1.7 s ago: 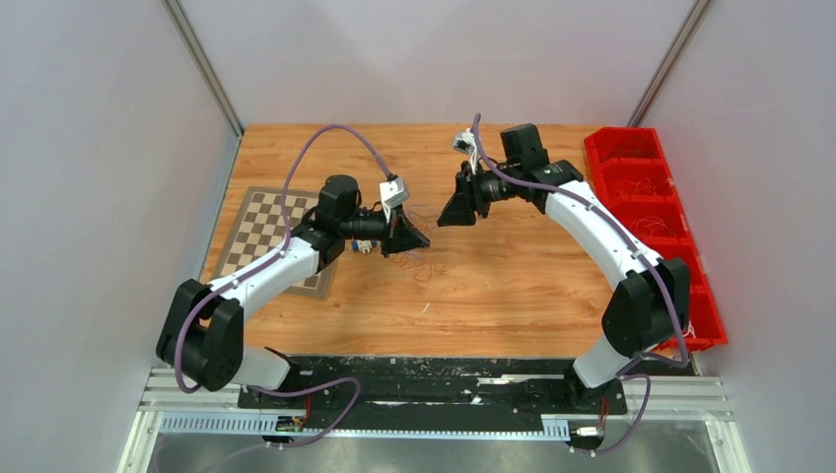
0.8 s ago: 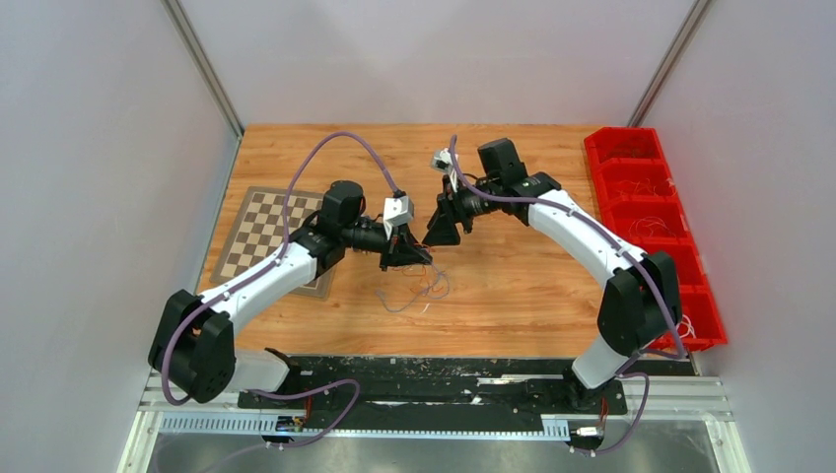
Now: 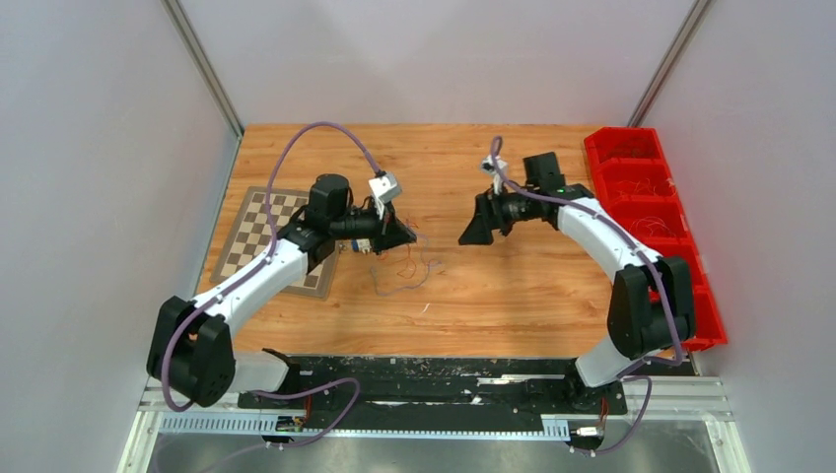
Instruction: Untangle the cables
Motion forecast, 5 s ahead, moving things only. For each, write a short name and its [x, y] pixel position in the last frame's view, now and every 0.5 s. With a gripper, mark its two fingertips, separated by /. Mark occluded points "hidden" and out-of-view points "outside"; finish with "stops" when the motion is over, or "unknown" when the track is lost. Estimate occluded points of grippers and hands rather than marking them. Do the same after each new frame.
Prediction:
thin purple cable: [405, 268] [401, 269] [398, 270] [397, 267] [407, 247] [392, 221] [383, 212] [382, 210] [386, 221] [404, 216] [422, 204]
thin orange cable: [408, 255] [395, 251] [389, 247] [386, 242] [366, 250] [356, 257] [377, 246] [378, 262] [385, 277] stops
robot's left gripper: [415, 237]/[415, 237] [400, 226]/[400, 226] [401, 222]/[401, 222] [397, 218]/[397, 218] [364, 219]/[364, 219] [363, 230]/[363, 230] [378, 222]/[378, 222] [375, 209]/[375, 209] [325, 182]/[326, 182] [324, 192]/[326, 192] [331, 193]/[333, 194]
robot's right gripper: [457, 243]/[469, 231] [430, 260]/[441, 240] [417, 253]/[423, 233] [418, 246]/[418, 246] [470, 192]/[471, 191] [524, 155]/[527, 152] [440, 240]/[450, 209] [406, 228]/[413, 196] [383, 226]/[391, 196] [373, 225]/[376, 204] [407, 196]/[407, 195]

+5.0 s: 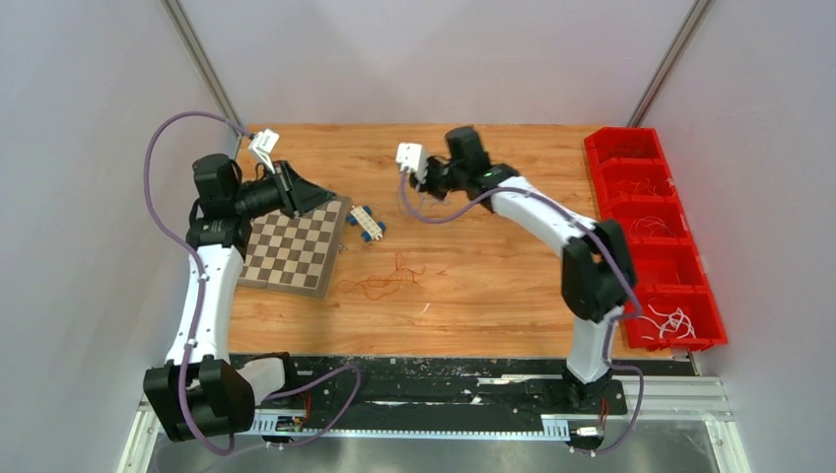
thin purple cable: [423, 203] [564, 212] [629, 235] [640, 259] [655, 266] [662, 269] hidden hidden [656, 267] stops
robot's left gripper: [334, 194]/[337, 194] [381, 206]/[385, 210] [381, 206]/[392, 218] [376, 213]/[388, 226] [374, 209]/[387, 223] [373, 208]/[387, 221] [373, 207]/[387, 221] [372, 208]/[387, 221] [369, 211]/[385, 225] [336, 213]/[356, 215] [321, 219]/[343, 221]
robot's right gripper: [413, 186]/[413, 186] [560, 153]/[561, 152] [630, 226]/[631, 225] [644, 252]/[645, 251] [667, 264]/[670, 262] [671, 258]/[686, 244] [658, 274]/[673, 264] [647, 260]/[647, 260] [637, 254]/[664, 237] [459, 260]/[470, 227] [403, 290]/[400, 258]

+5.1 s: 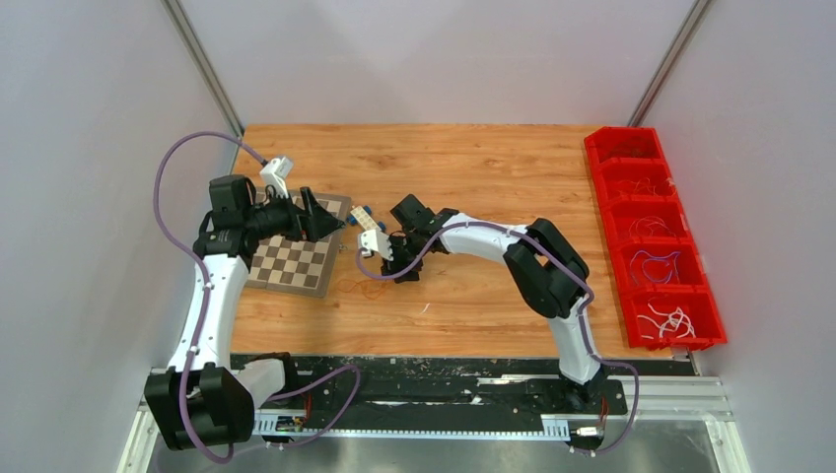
thin orange cable: [380, 280] [418, 238] [544, 144] [629, 153] [630, 173] [628, 179] [628, 182] [628, 182] [628, 182] [628, 182] hidden
robot's left gripper: [321, 220]/[343, 222] [325, 213]/[346, 215] [374, 203]/[391, 215] [378, 201]/[395, 211] [377, 208]/[395, 218] [375, 208]/[394, 217] [368, 214]/[388, 222] [362, 215]/[383, 222] [361, 214]/[383, 222] [346, 203]/[369, 208] [317, 150]/[345, 154]
robot's right gripper: [397, 281]/[395, 263] [425, 228]/[425, 227] [585, 157]/[586, 156] [663, 155]/[664, 154] [679, 168]/[679, 167] [667, 169]/[667, 169] [630, 175]/[630, 174] [634, 187]/[636, 175] [646, 183]/[653, 149] [602, 149]/[622, 112] [512, 190]/[541, 177]

